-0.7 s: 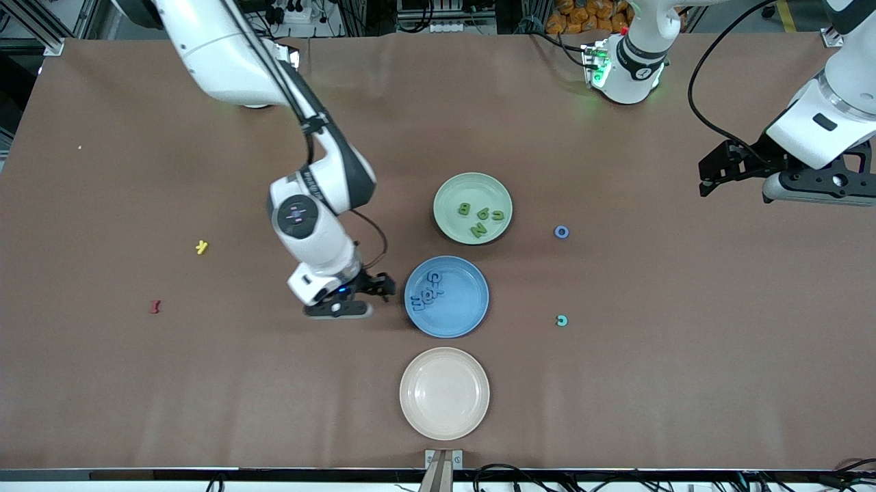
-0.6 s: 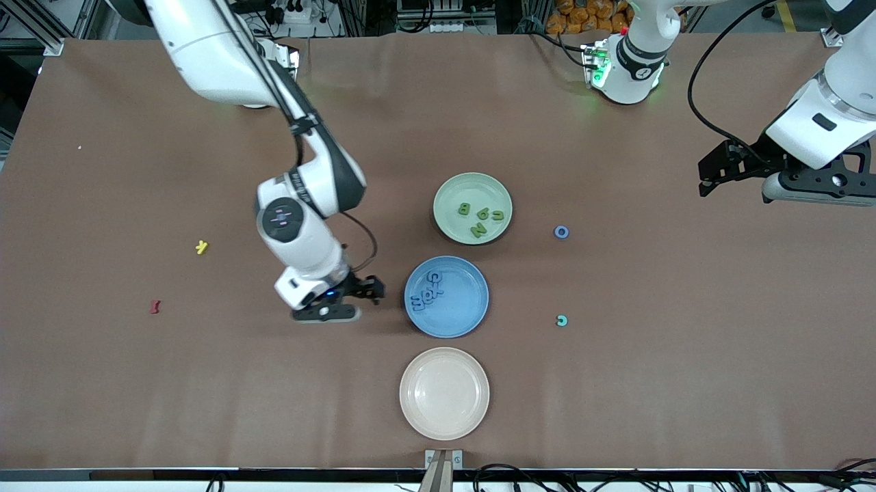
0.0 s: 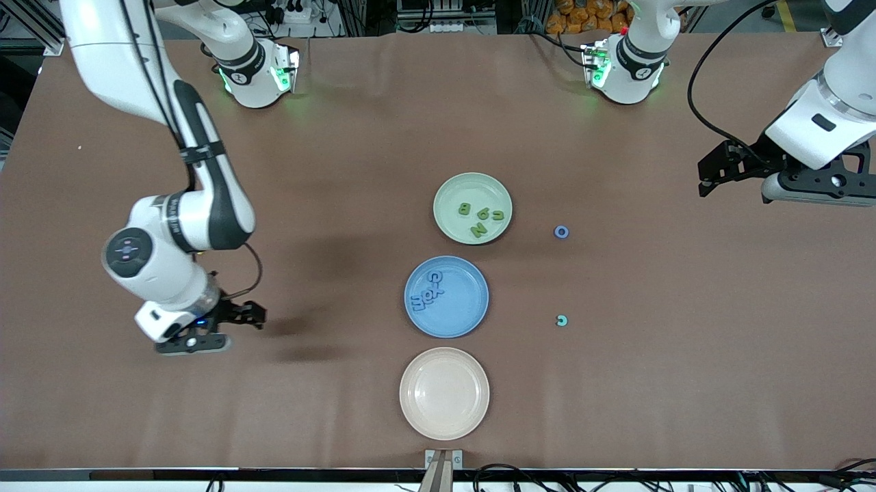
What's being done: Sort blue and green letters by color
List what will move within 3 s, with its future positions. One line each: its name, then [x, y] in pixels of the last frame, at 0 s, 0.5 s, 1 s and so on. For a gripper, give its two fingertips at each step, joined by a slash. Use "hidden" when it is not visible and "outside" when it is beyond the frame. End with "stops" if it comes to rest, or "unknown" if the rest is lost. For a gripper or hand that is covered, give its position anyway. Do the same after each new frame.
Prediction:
robot's right gripper: [216, 330]/[257, 326] [126, 331]/[171, 325] [75, 283]/[125, 278] [32, 213]/[87, 215] [11, 162]/[69, 165] [25, 171]/[81, 174] [26, 173]/[82, 177]

